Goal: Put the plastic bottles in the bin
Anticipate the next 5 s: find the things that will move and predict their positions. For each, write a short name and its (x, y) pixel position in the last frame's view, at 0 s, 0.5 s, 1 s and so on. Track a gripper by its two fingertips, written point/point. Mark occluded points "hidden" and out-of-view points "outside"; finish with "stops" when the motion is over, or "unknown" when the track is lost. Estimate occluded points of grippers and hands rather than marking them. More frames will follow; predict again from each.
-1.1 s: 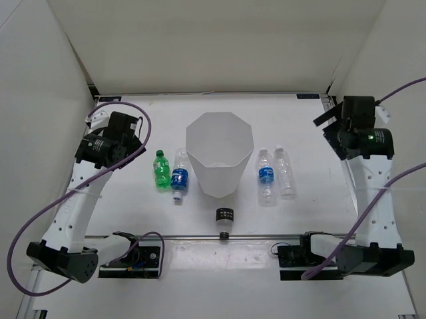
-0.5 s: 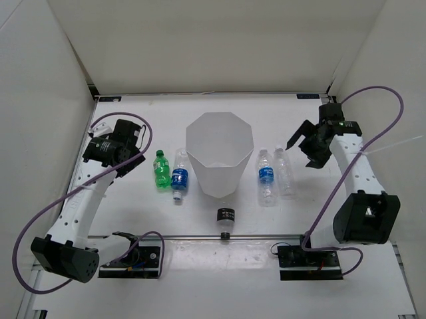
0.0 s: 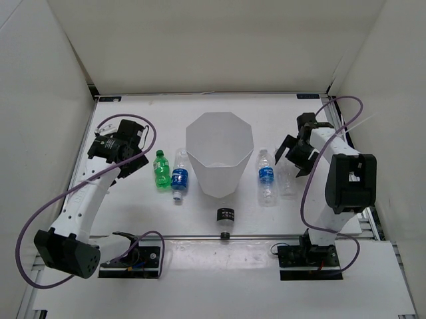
green plastic bottle: (162, 170) (162, 170) (162, 170) (162, 170) (158, 165) (151, 153) (139, 77) (231, 152) (218, 165) (213, 169) (211, 166)
clear bottle with light blue label: (266, 178) (262, 178) (262, 178) (262, 178) (262, 178) (262, 178) (262, 178) (262, 178) (268, 177) (271, 125) (250, 120)
clear unlabeled bottle: (284, 172) (291, 173) (250, 153) (216, 145) hidden hidden hidden hidden (224, 170) stops
robot's left gripper: (115, 180)/(137, 167) (115, 183)/(136, 170) (122, 183)/(143, 170) (135, 180)/(156, 170) (147, 175)/(166, 169) (141, 164)/(156, 157) (150, 99)/(167, 91) (205, 123)/(229, 127) (159, 120)/(186, 117) (141, 171)/(164, 163) (158, 169)/(179, 163)
robot's right gripper: (277, 164)/(296, 176) (289, 162)/(300, 169) (267, 86)/(279, 95) (209, 115)/(236, 115) (225, 111)/(253, 111) (248, 117)/(275, 122) (267, 150)/(287, 164) (259, 161)/(279, 172) (261, 175)/(272, 180) (275, 98)/(288, 107) (213, 118)/(240, 116)

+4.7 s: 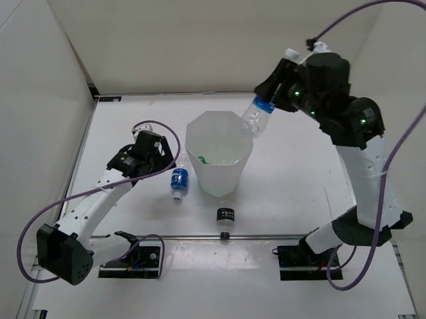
green plastic bottle: (213, 169) (210, 164) (207, 159) (207, 159) (207, 159) (207, 158) (208, 158) (204, 156) stops
clear bottle with dark blue label: (180, 175) (178, 175) (177, 172) (180, 121) (200, 117) (219, 153) (217, 158) (213, 156) (210, 155) stops
clear bottle with light blue label: (267, 97) (237, 137) (212, 171) (212, 171) (212, 171) (211, 169) (210, 168) (207, 167) stops
small bottle with black label: (226, 219) (226, 219) (226, 219) (226, 219) (226, 219) (226, 219) (226, 219) (229, 218) (234, 183) (229, 146) (213, 141)
white octagonal bin: (219, 153) (218, 153) (218, 153) (218, 153) (218, 153) (218, 153) (218, 153) (214, 151) (211, 149) stops
robot's left gripper: (149, 170)/(171, 163) (161, 170)/(181, 164) (167, 174)/(183, 170) (144, 98)/(160, 87) (199, 106)/(223, 103) (157, 102)/(186, 95) (106, 152)/(132, 139) (105, 158)/(131, 146) (103, 163)/(128, 150) (113, 184)/(137, 171) (112, 187)/(134, 173)
robot's right gripper: (255, 89)/(270, 95) (225, 123)/(253, 121) (243, 116)/(273, 116) (269, 128)/(296, 135) (273, 153)/(294, 167) (255, 194)/(273, 200) (233, 215)/(251, 214) (217, 211)/(237, 210) (228, 202)/(242, 202) (214, 99)/(241, 98) (252, 102)/(279, 105)

